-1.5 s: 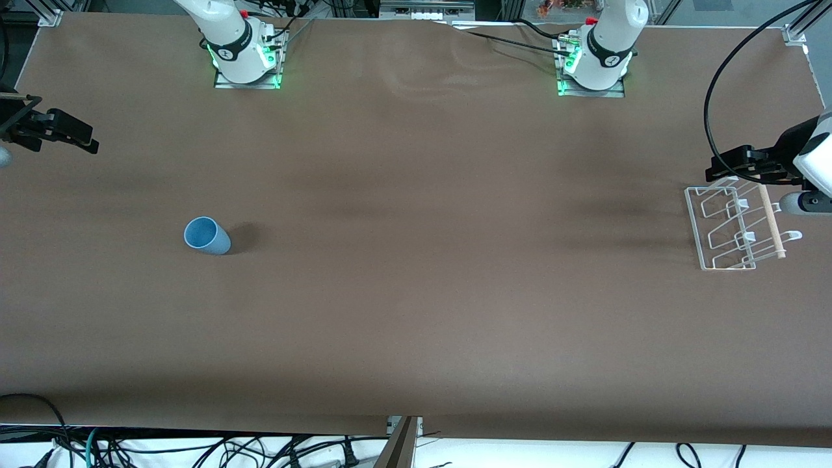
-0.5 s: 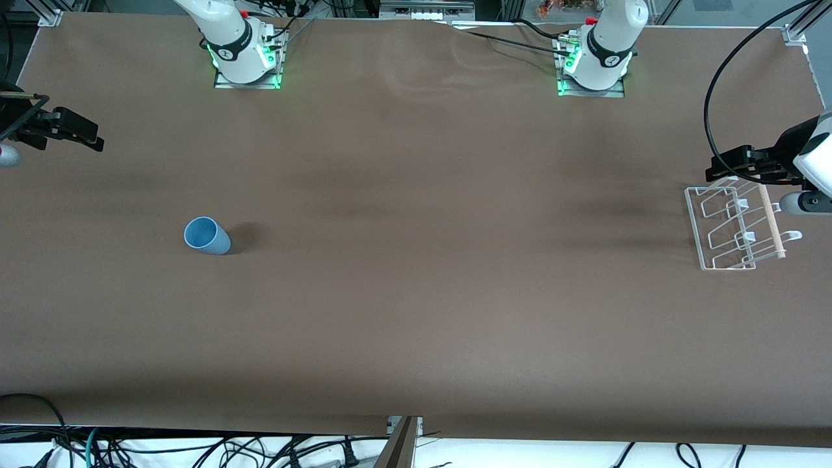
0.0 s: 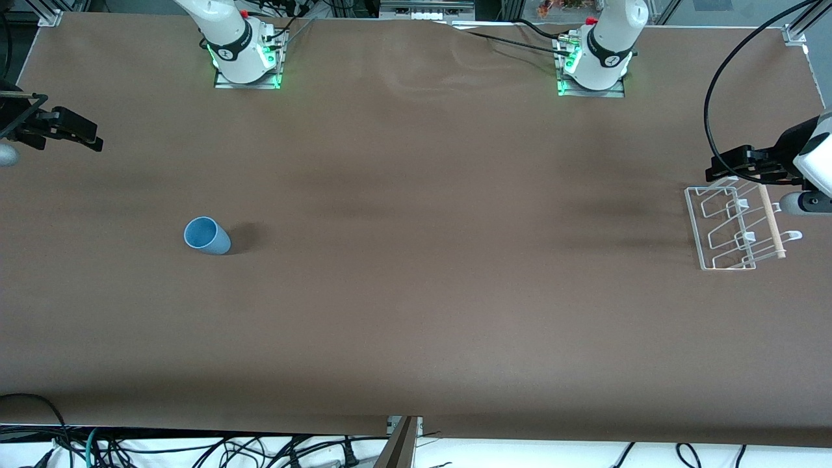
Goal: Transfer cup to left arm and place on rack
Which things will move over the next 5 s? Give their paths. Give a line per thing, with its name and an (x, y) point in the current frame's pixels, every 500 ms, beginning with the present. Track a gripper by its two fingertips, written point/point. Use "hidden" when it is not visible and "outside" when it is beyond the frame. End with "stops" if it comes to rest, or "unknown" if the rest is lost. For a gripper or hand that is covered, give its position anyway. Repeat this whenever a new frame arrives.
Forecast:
blue plastic cup: (207, 235) (207, 235) (207, 235) (207, 235) (207, 235) (207, 235) (207, 235) (209, 231) (232, 223) (315, 205) (385, 198)
robot's left gripper: (708, 176)/(759, 177) (709, 176)/(759, 177) (709, 176)/(759, 178) (708, 177)/(759, 178) (708, 177)/(758, 179) (706, 179)/(756, 181) (701, 179)/(750, 189) (683, 173)/(719, 204) (658, 172)/(677, 216) (625, 182)/(628, 231) (566, 187)/(565, 235)
robot's right gripper: (46, 145)/(99, 147) (45, 145)/(98, 147) (42, 153)/(95, 156) (76, 187)/(124, 190) (121, 221)/(162, 222) (157, 231)/(192, 232) (180, 228)/(196, 229) (188, 234)/(190, 234) (201, 220)/(203, 220) (285, 202)/(286, 202) (391, 199)/(392, 199)

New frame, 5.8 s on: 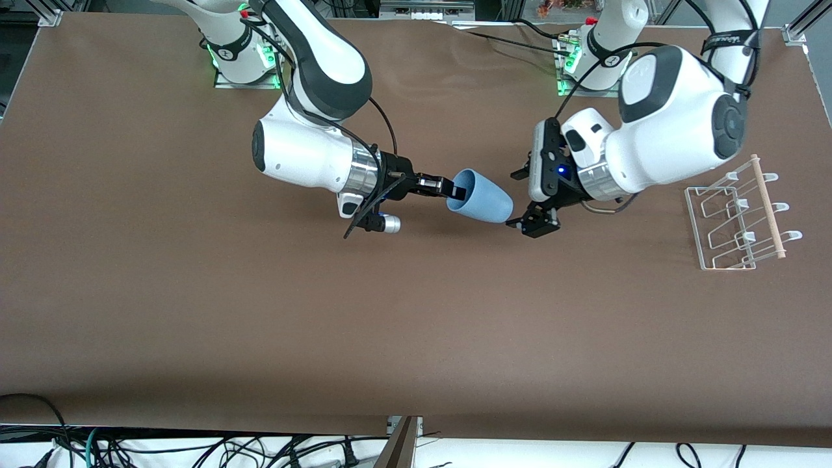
blue plastic cup: (481, 196) (485, 196) (486, 196) (486, 196) (527, 209) (618, 224) (725, 227) (797, 216) (813, 207) (798, 199) (785, 195)
robot's left gripper: (512, 180)/(508, 223) (493, 181)/(490, 223) (490, 190)/(489, 229) (488, 196)/(488, 227) (520, 201)/(522, 234) (624, 215)/(631, 248) (738, 215)/(748, 248) (803, 194)/(817, 226) (817, 194)/(820, 227) (811, 185)/(810, 217) (798, 183)/(798, 214)
robot's right gripper: (462, 195)/(464, 195) (473, 193)/(475, 193) (471, 196)/(473, 196) (472, 196)/(473, 196) (465, 193)/(483, 194) (426, 196)/(457, 195) (318, 189)/(357, 186) (201, 184)/(246, 183) (100, 167)/(149, 168) (90, 163)/(140, 166) (48, 139)/(97, 146)

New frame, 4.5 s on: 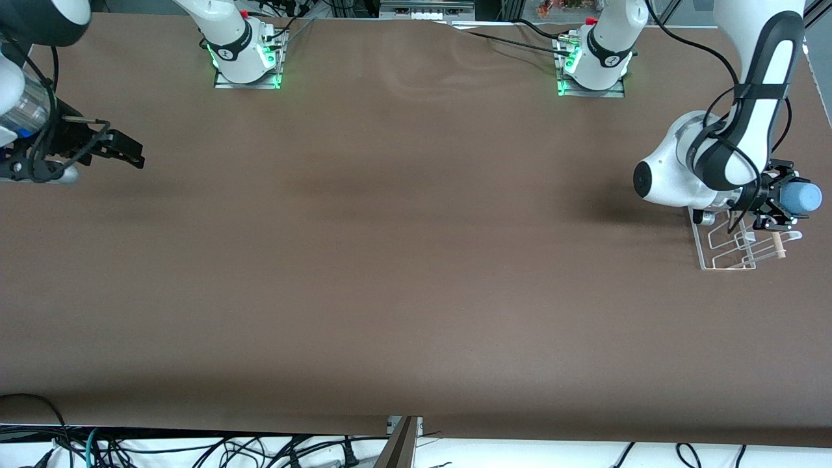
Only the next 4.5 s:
blue plastic cup: (797, 198) (784, 195) (774, 197) (764, 200) (740, 208) hidden hidden hidden hidden (727, 212)
robot's left gripper: (810, 185)/(809, 217) (797, 183)/(798, 214) (788, 187)/(788, 217) (779, 189)/(780, 218) (775, 191)/(777, 228) (768, 198)/(787, 233) (760, 207)/(802, 237) (751, 210)/(812, 234) (715, 208)/(768, 212) (706, 178)/(756, 176)
robot's right gripper: (91, 162)/(139, 165) (49, 139)/(98, 145) (42, 141)/(95, 147) (36, 141)/(85, 149) (41, 150)/(91, 157) stops

